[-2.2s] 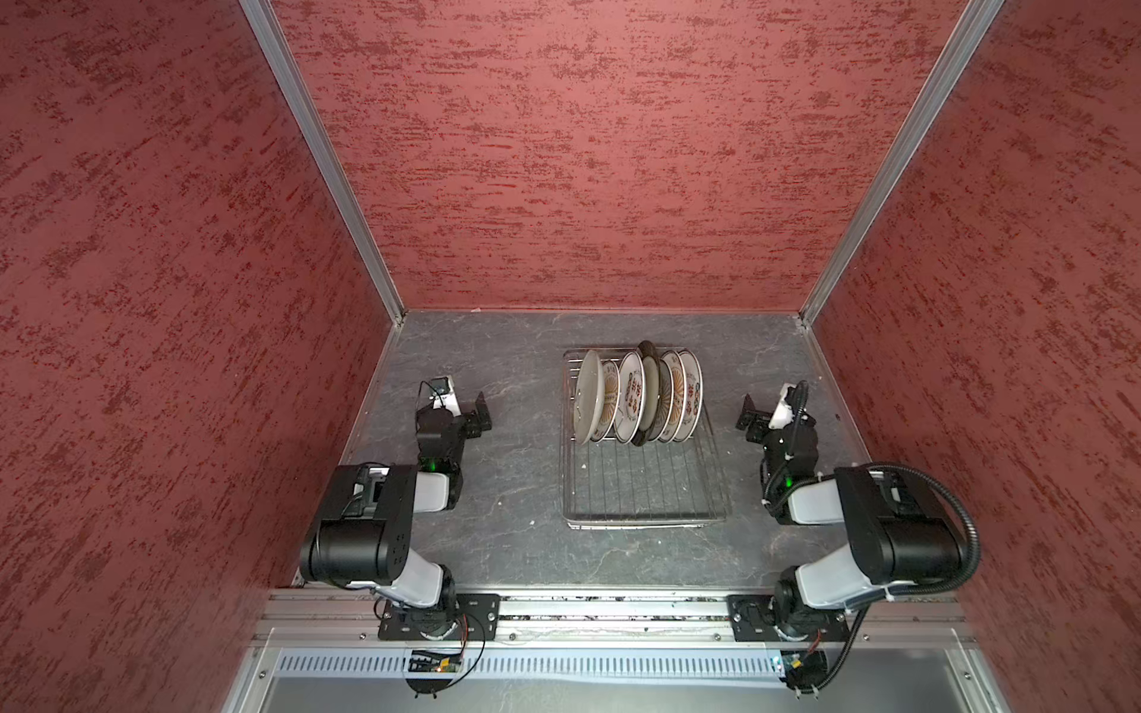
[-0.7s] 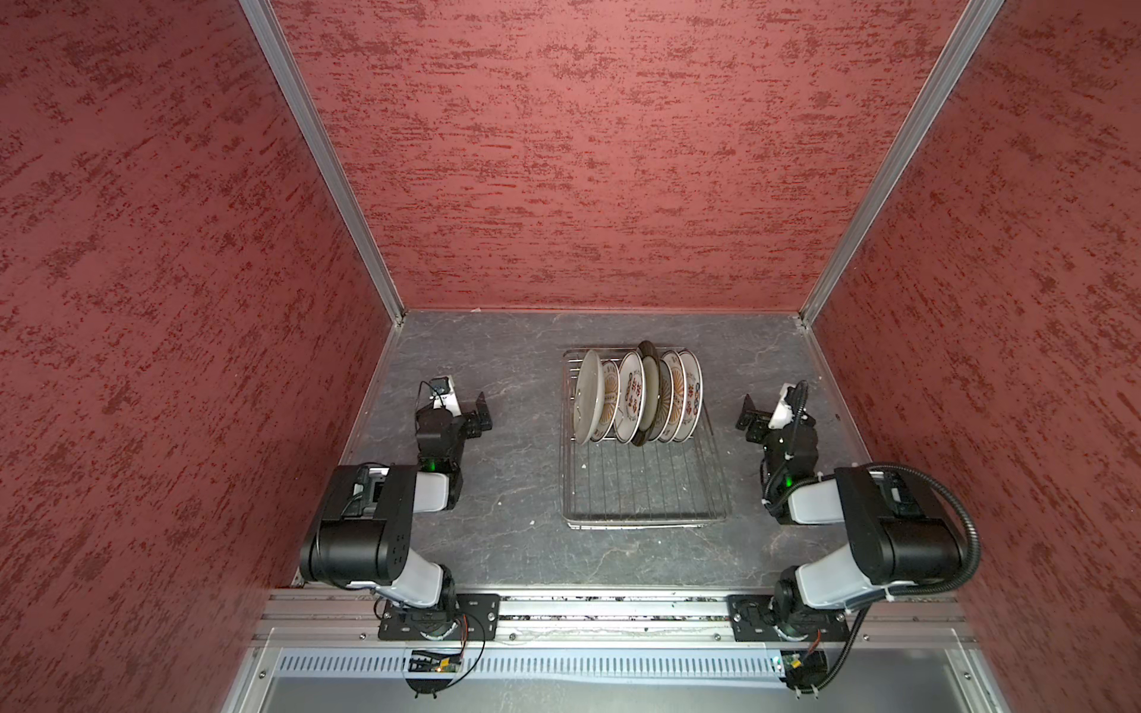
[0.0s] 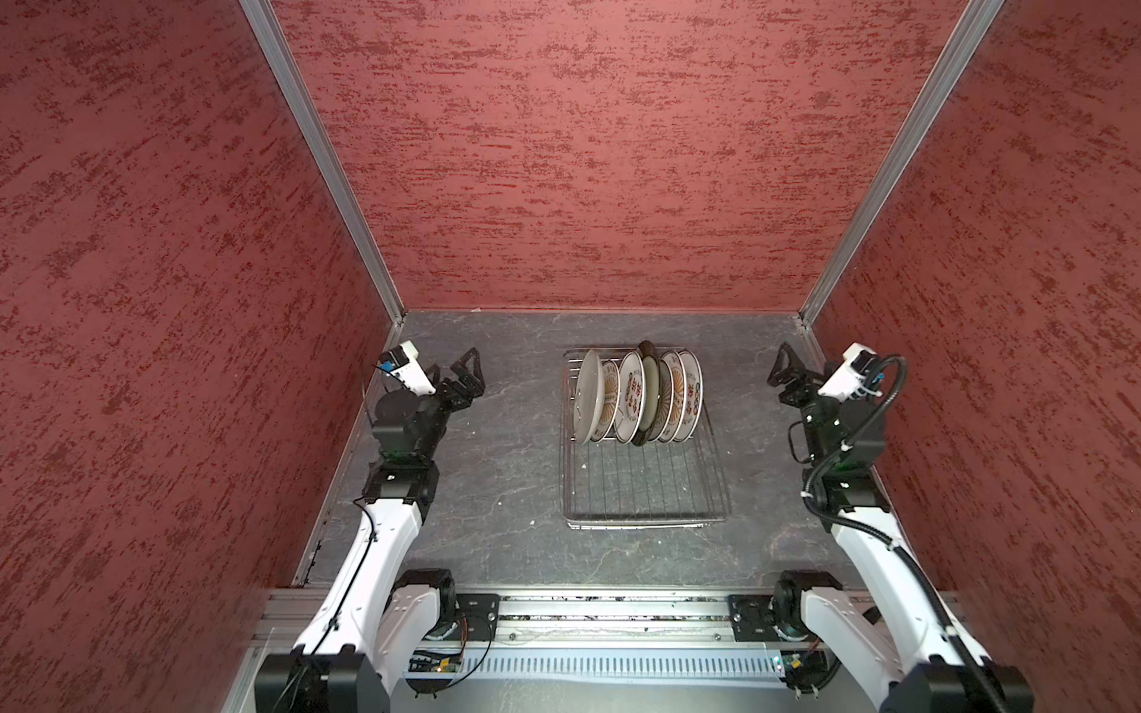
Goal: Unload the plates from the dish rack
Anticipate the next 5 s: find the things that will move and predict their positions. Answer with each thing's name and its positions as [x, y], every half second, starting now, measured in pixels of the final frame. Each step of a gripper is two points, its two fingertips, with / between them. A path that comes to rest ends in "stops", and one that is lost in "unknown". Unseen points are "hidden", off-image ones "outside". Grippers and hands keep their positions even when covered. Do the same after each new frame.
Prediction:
cream plate with dark striped rim: [647, 392] [647, 392] [647, 392] [647, 392] [647, 392] [647, 392] [647, 392] [646, 391] [647, 383] [660, 361] [685, 345]
robot's left gripper: [439, 364]/[475, 350] [482, 357]/[482, 338] [547, 383]/[563, 366] [551, 403]/[572, 388] stops
robot's right gripper: [784, 343]/[826, 359] [756, 328]/[780, 340] [743, 304]/[773, 322] [664, 304]/[698, 310] [651, 333]/[673, 333] [654, 345]/[664, 344] [655, 354]/[662, 353] [654, 354]/[658, 353] [656, 329]/[659, 328] [665, 318]/[668, 317] [719, 302]/[723, 301]

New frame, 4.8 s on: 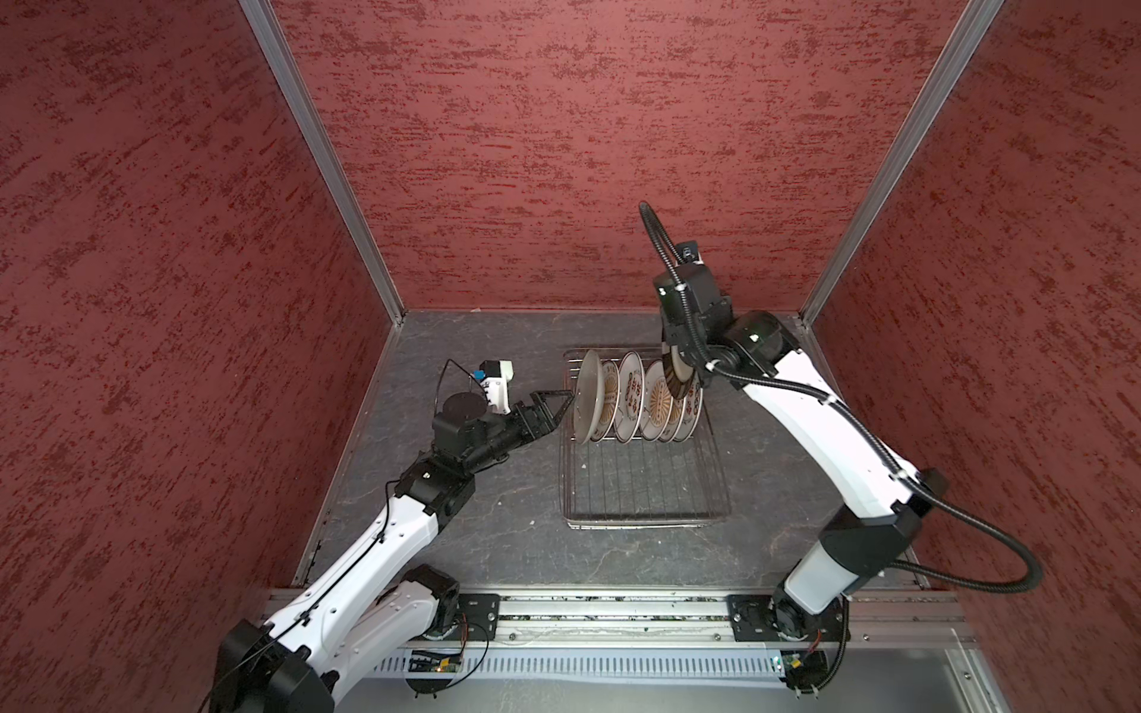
cream plate with dark striped rim: [676, 348] [699, 340] [673, 350] [648, 350] [634, 356] [622, 363] [610, 371] [603, 389] [601, 392] [593, 386] [590, 383]
robot's left gripper: [547, 407]/[572, 395] [545, 402]/[569, 393] [546, 403]/[569, 394] [544, 406]/[565, 391] [557, 385]/[572, 373] [572, 377]/[578, 372] [568, 380]/[571, 377] [566, 400]/[567, 399] [565, 404]/[566, 402] [559, 400]/[560, 398] [553, 396]/[554, 395]
robot's right gripper: [697, 301]/[700, 300] [740, 309]/[743, 309] [718, 320]/[720, 321] [692, 323]/[693, 324] [672, 333]/[672, 334] [663, 337]/[664, 338] [647, 340]/[647, 341] [640, 355]/[641, 356] [635, 359]/[637, 360] [627, 356]/[640, 360] [633, 357]/[646, 358]

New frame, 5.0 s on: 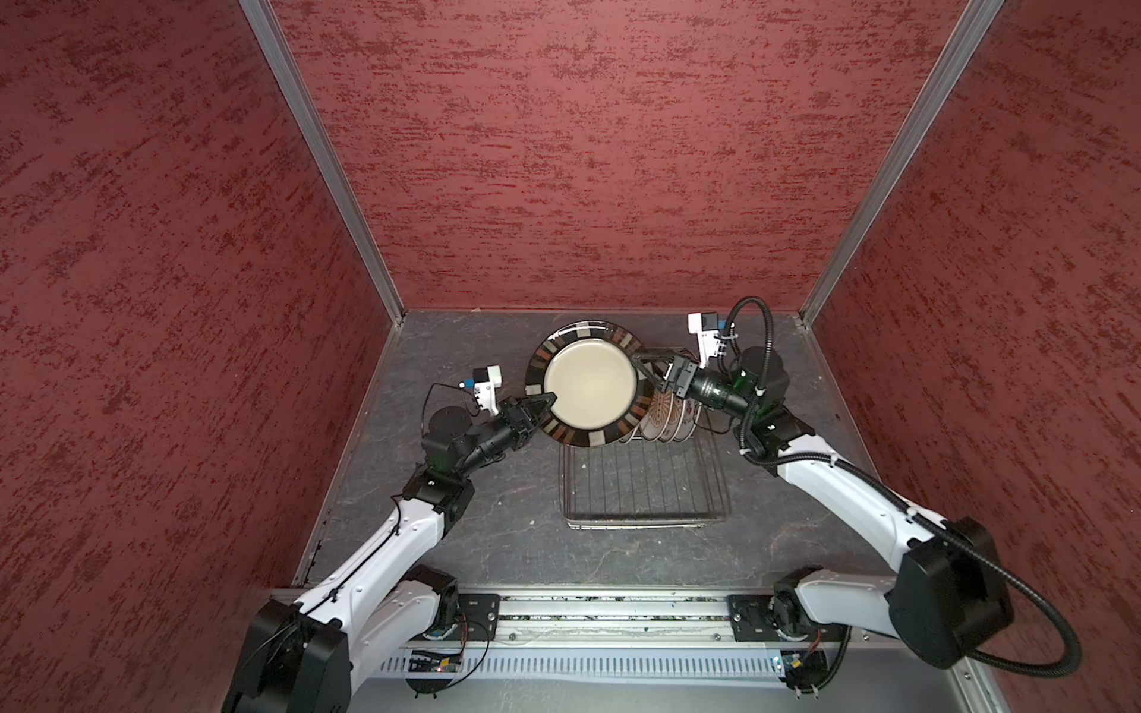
cream plate with dark striped rim: [590, 383] [560, 371] [528, 375] [495, 383] [475, 393] [473, 408] [472, 406] [472, 398] stops
robot's left gripper: [553, 396]/[554, 395] [530, 389]/[530, 388] [491, 393]/[491, 391] [468, 404]/[468, 402] [456, 418]/[456, 415] [451, 435]/[452, 433] [452, 428]/[453, 426] [454, 418]/[454, 415] [454, 415]/[455, 410] stops
robot's right gripper: [633, 357]/[646, 358] [654, 364]/[670, 359] [611, 383]/[637, 369] [560, 399]/[596, 377] [521, 414]/[558, 389] [507, 422]/[542, 399] [503, 428]/[537, 406] [494, 428]/[529, 407] stops

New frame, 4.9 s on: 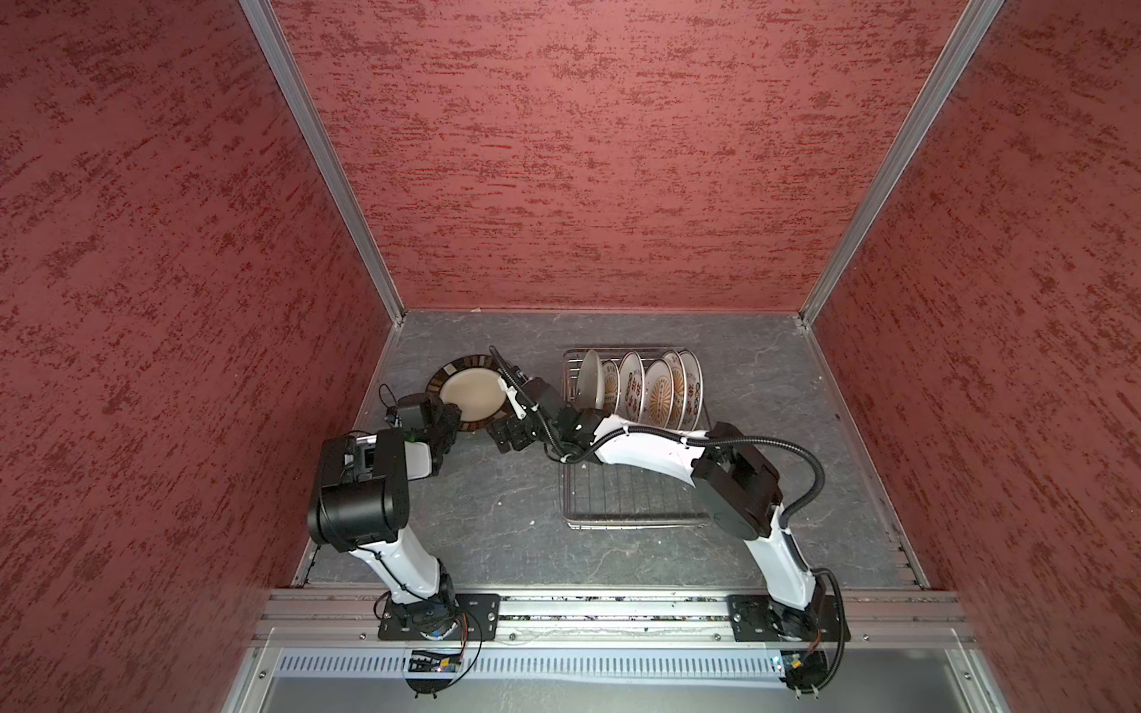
robot's left gripper: [451, 419]/[455, 404] [448, 420]/[455, 391] [440, 427]/[449, 391] [425, 437]/[434, 399] [422, 433]/[434, 396] [484, 413]/[514, 396] [537, 414]/[562, 422] [554, 413]/[583, 419] [550, 411]/[579, 412] [555, 416]/[582, 416] [559, 414]/[585, 416]
robot's right gripper: [488, 427]/[523, 407] [489, 428]/[524, 407] [491, 421]/[526, 399] [495, 403]/[533, 375] [560, 389]/[605, 363] [628, 379]/[674, 363] [647, 377]/[693, 368] [627, 377]/[672, 369] [627, 361]/[671, 356] stops

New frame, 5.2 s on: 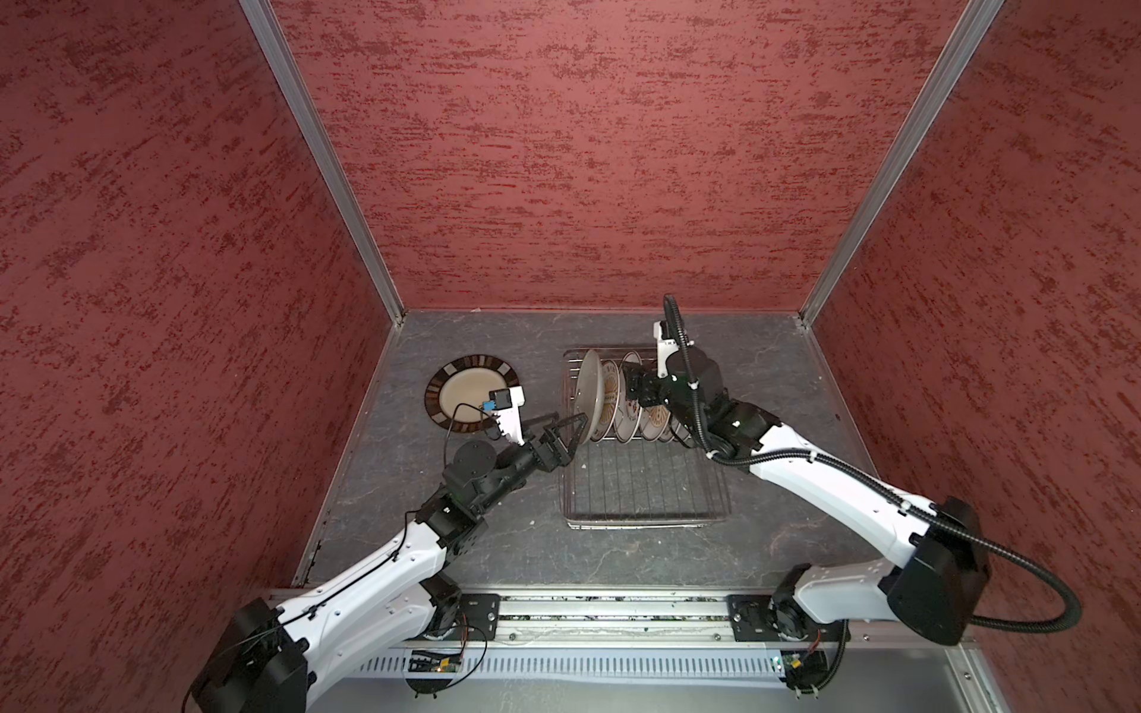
robot's left gripper: [559, 414]/[585, 416] [534, 414]/[557, 412] [532, 423]/[556, 421] stops
robot's right gripper: [623, 365]/[662, 359] [585, 374]/[617, 366] [585, 377]/[609, 371] [591, 372]/[606, 369] [591, 375]/[603, 372] [591, 369]/[598, 367] [596, 364]/[600, 363] [592, 360]/[596, 359] [591, 357]/[595, 356] [597, 346]/[601, 345] [613, 351]/[617, 350]

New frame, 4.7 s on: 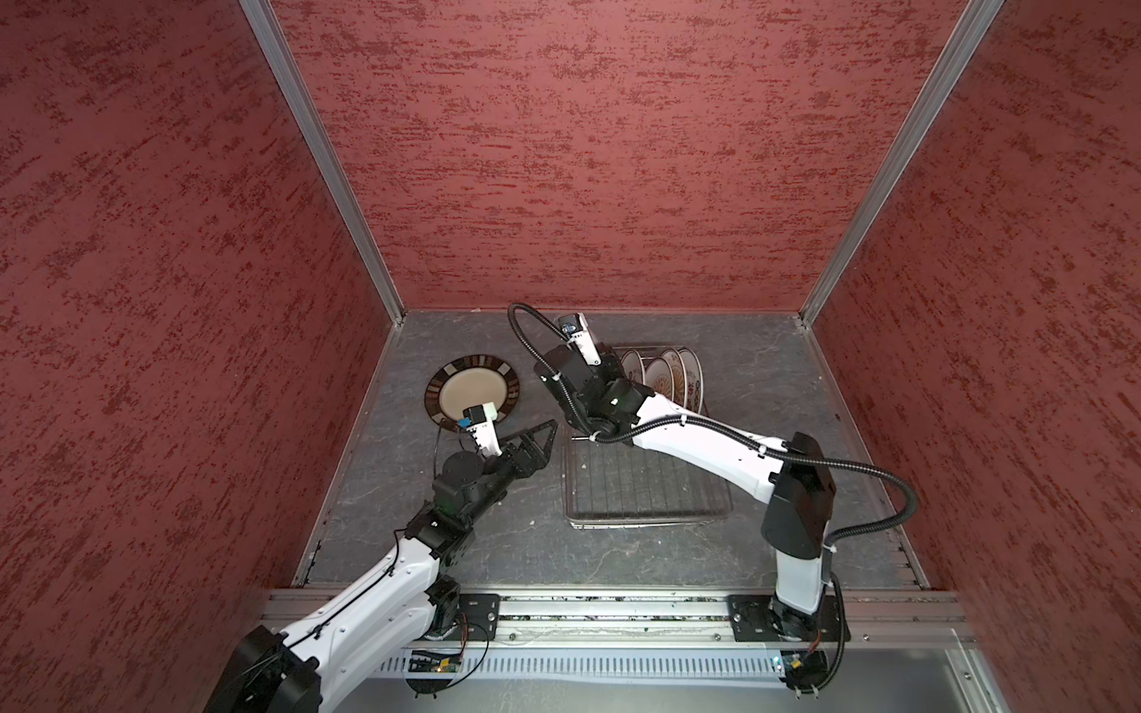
plain white plate: [578, 380] [607, 382] [630, 396] [626, 418] [620, 428] [620, 429] [619, 428] [617, 431] [605, 425] [578, 409] [535, 395]
robot's left gripper: [529, 430]/[555, 423] [533, 425]/[557, 421] [537, 424]/[560, 425] [547, 425]/[570, 432] [577, 434]/[594, 443] [588, 440]/[594, 443] [590, 438]/[592, 439] [588, 441]/[591, 441] [581, 438]/[583, 438] [552, 426]/[553, 425] [513, 413]/[515, 411]
robot's right gripper: [599, 346]/[603, 345] [631, 353]/[636, 352] [664, 366]/[669, 365] [662, 391]/[665, 390] [662, 398]/[664, 397] [660, 397]/[662, 396] [654, 394]/[656, 392] [637, 403]/[650, 389] [631, 405]/[647, 388] [638, 401]/[656, 384] [628, 410]/[648, 390]

